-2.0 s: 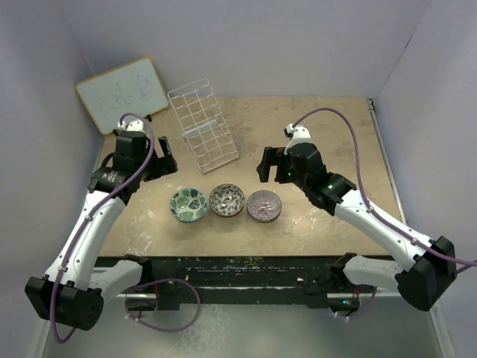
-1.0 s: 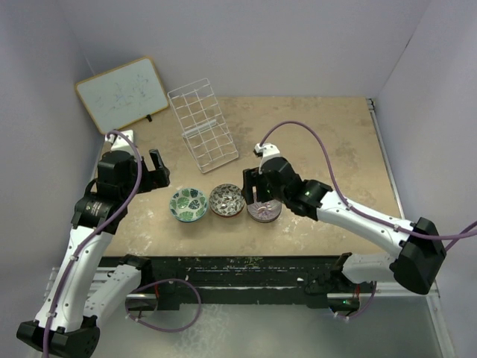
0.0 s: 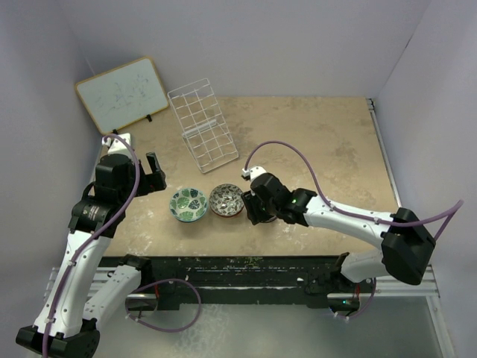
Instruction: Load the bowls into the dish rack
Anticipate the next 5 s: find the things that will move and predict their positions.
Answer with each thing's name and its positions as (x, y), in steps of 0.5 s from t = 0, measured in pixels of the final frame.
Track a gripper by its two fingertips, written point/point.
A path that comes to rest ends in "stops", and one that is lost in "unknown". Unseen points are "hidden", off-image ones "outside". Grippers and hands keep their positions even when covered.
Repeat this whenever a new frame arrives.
purple striped bowl: (264, 205) hidden (264, 203) (260, 191) (233, 153) (216, 146) (204, 148) (212, 146) (222, 138) (230, 130) (235, 130)
white wire dish rack: (203, 126) (203, 126) (203, 126) (203, 126) (203, 126) (203, 126) (203, 126) (203, 126) (204, 121) (207, 116) (207, 116)
robot's left gripper: (134, 180)/(163, 175) (133, 180)/(162, 174) (132, 180)/(161, 174) (131, 182)/(160, 176) (128, 178)/(158, 173) (125, 180)/(155, 175) stops
robot's right gripper: (248, 216)/(259, 210) (252, 217)/(256, 214) (253, 209)/(253, 209) (248, 197)/(248, 197) (226, 154)/(226, 154) (219, 139)/(219, 139) (208, 143)/(208, 143) (215, 139)/(215, 139) (225, 129)/(225, 129) (232, 119)/(232, 119) (239, 123)/(239, 123)

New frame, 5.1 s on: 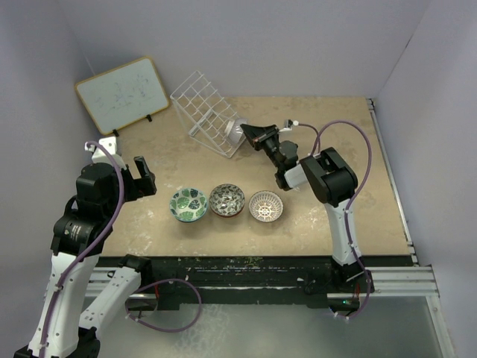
robot's right gripper: (241, 125)/(241, 125) (241, 125)/(241, 125) (240, 126)/(240, 126) (239, 126)/(239, 129) (240, 123)/(239, 131) (235, 127)/(235, 137) (235, 131)/(236, 144) (242, 138)/(246, 150) (255, 161)/(272, 164) (251, 216)/(267, 209) (252, 221)/(260, 216)

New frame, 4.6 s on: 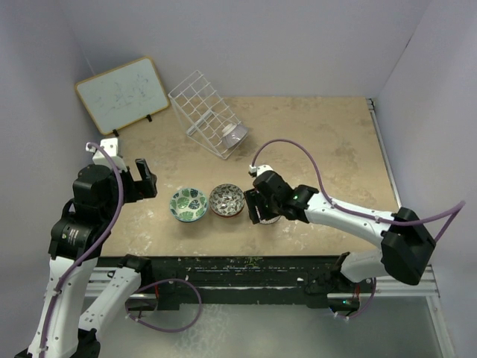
white bowl with brown pattern: (265, 208) (265, 208) (265, 208) (269, 206) (265, 188) (244, 142) (224, 118) (220, 125) (222, 119) (223, 122) (225, 122)
robot's right gripper: (251, 216)/(267, 209) (252, 221)/(260, 216) (254, 219)/(260, 216) (259, 218)/(262, 216) (258, 206)/(258, 206) (234, 136)/(234, 136) (223, 117)/(223, 117) (223, 122)/(223, 122) (223, 117)/(223, 117) (224, 116)/(224, 116) (228, 117)/(228, 117)

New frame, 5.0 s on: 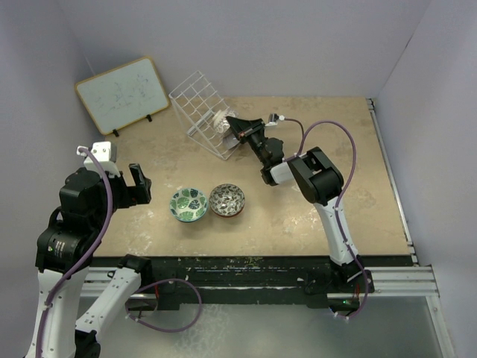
robot's right gripper: (228, 117)/(228, 117) (230, 120)/(230, 120) (233, 116)/(232, 122) (237, 120)/(235, 127) (243, 128)/(242, 136) (245, 128)/(248, 134) (220, 187)/(233, 182) (212, 213)/(223, 203) (212, 215)/(220, 207) (215, 213)/(217, 211) (218, 203)/(218, 203)

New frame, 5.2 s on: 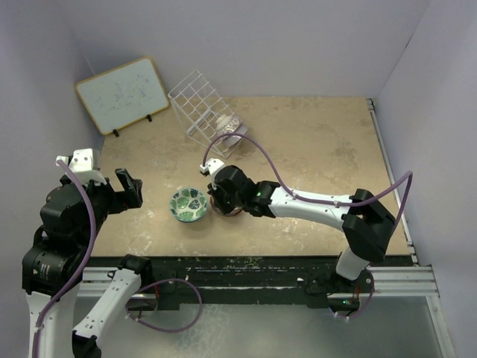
pink bowl with black floral interior: (227, 197) (218, 194) (208, 156) (207, 122) (213, 113) (218, 109) (220, 113) (221, 117) stops
robot's left gripper: (106, 184)/(140, 181) (106, 184)/(139, 181) (103, 183)/(137, 180) (99, 182)/(134, 180) (98, 184)/(133, 182) (98, 186)/(133, 183) stops
robot's right gripper: (216, 203)/(216, 203) (203, 197)/(203, 197) (206, 137)/(206, 137) (215, 111)/(215, 111) (228, 102)/(228, 102) (227, 107)/(227, 107) (229, 110)/(229, 110) (230, 111)/(230, 111) (233, 109)/(231, 115) (229, 112)/(228, 120) (228, 112)/(228, 122)

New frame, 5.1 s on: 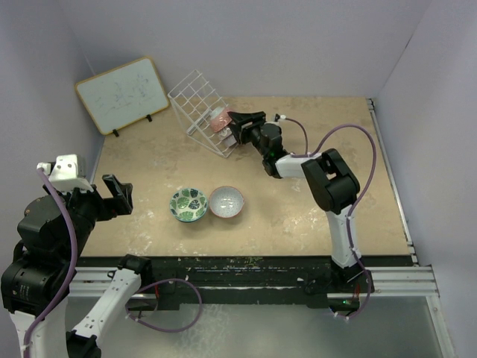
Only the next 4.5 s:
grey bowl with red rim: (226, 202) (226, 202) hidden hidden hidden hidden hidden (215, 158) (212, 122) (215, 100)
robot's right gripper: (229, 114)/(230, 124) (235, 135)/(242, 145) (216, 196)/(230, 188) (213, 226)/(223, 212) (215, 218)/(220, 210) (218, 220)/(222, 214) (219, 211)/(219, 211) (207, 160)/(207, 160) (212, 114)/(212, 114) (222, 91)/(222, 91)

